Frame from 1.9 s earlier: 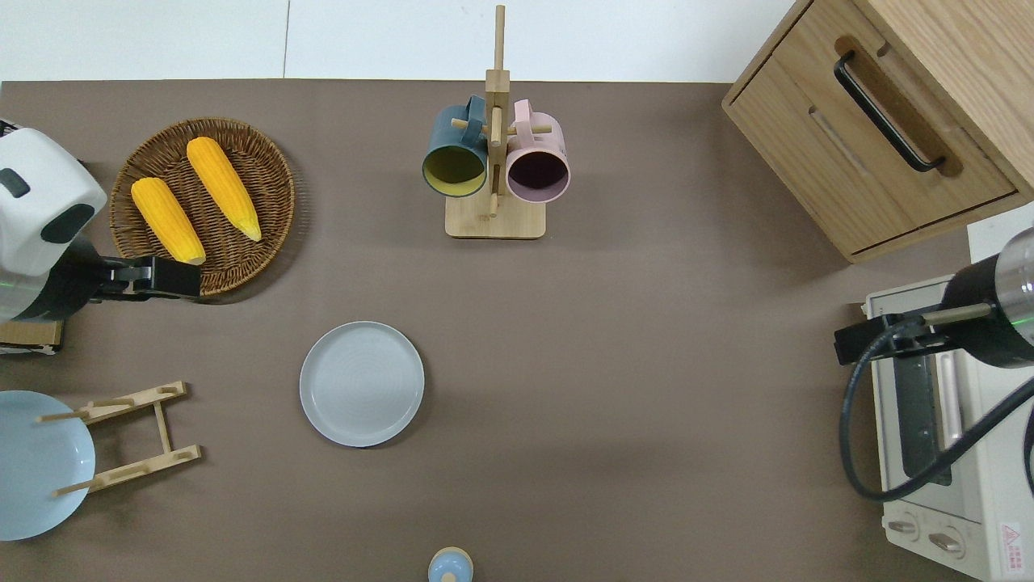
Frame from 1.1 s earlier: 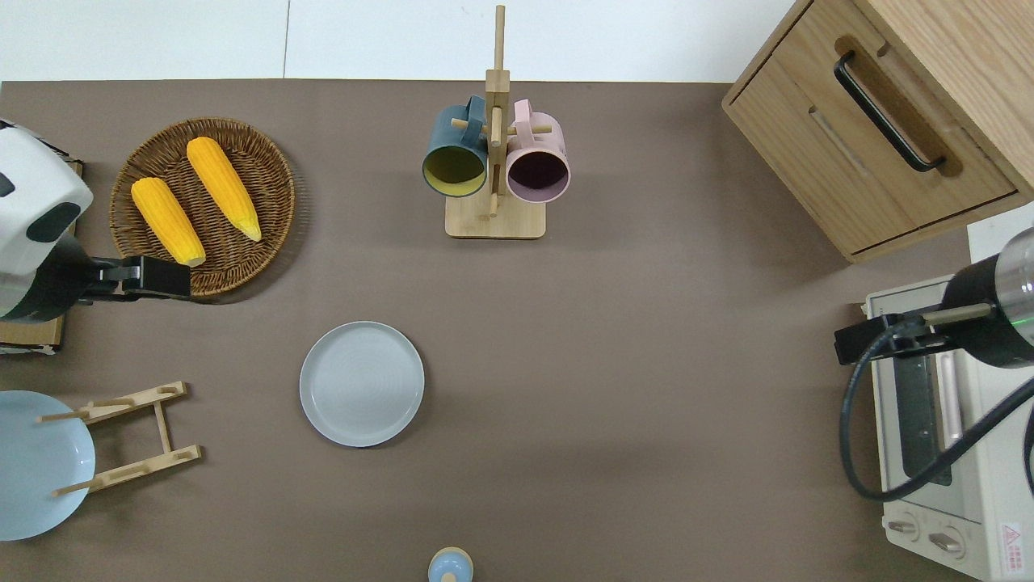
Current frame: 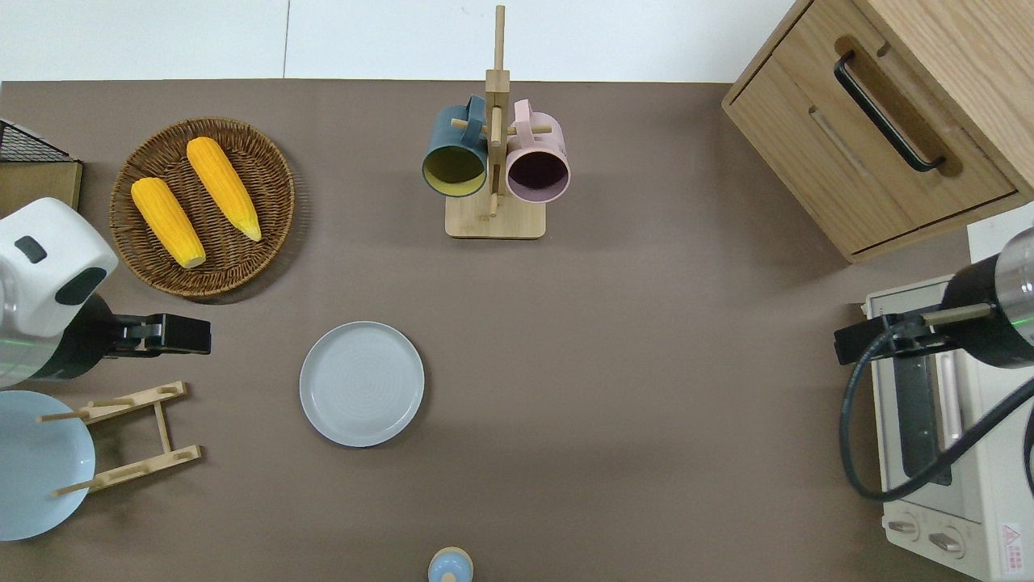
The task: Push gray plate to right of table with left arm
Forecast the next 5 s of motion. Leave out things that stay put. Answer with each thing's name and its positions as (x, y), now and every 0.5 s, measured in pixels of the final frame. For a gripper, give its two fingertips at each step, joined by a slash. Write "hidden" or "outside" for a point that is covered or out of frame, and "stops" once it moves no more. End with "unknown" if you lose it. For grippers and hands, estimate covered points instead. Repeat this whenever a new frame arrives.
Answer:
gray plate: (362, 383) (362, 383) (362, 383) (363, 384) (365, 385) (366, 386) (368, 387) (393, 387) (442, 385) (497, 383) (560, 385)
robot's left gripper: (210, 347)/(125, 351) (275, 362)/(203, 369) (311, 398)/(249, 402) (336, 402)/(279, 406) (327, 399)/(297, 402) (313, 397)/(308, 398) (312, 395)/(311, 396) (333, 397)/(332, 397) (384, 395)/(383, 395) (445, 397)/(444, 397) (503, 401)/(502, 401)

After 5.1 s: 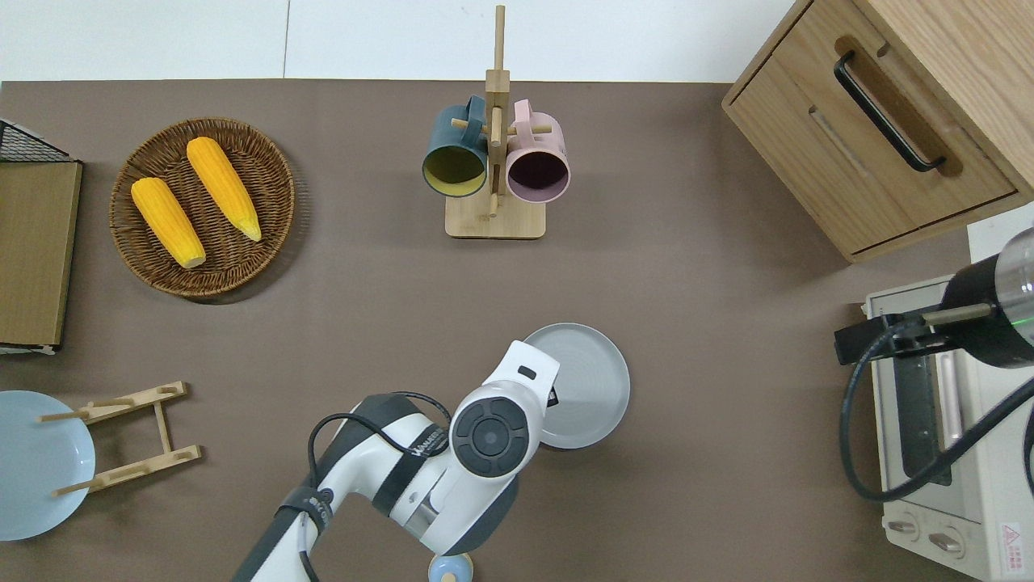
gray plate: (569, 385) (621, 395) (658, 411) (669, 417) stops
robot's left gripper: (511, 402)/(510, 403) (567, 414)/(566, 415) (598, 427)/(597, 427) (606, 431)/(605, 431) (614, 429)/(596, 433) (635, 425)/(579, 437) (606, 407)/(544, 418) (536, 403)/(470, 409) (419, 384)/(344, 390) (308, 358)/(227, 363) (217, 334)/(127, 339)

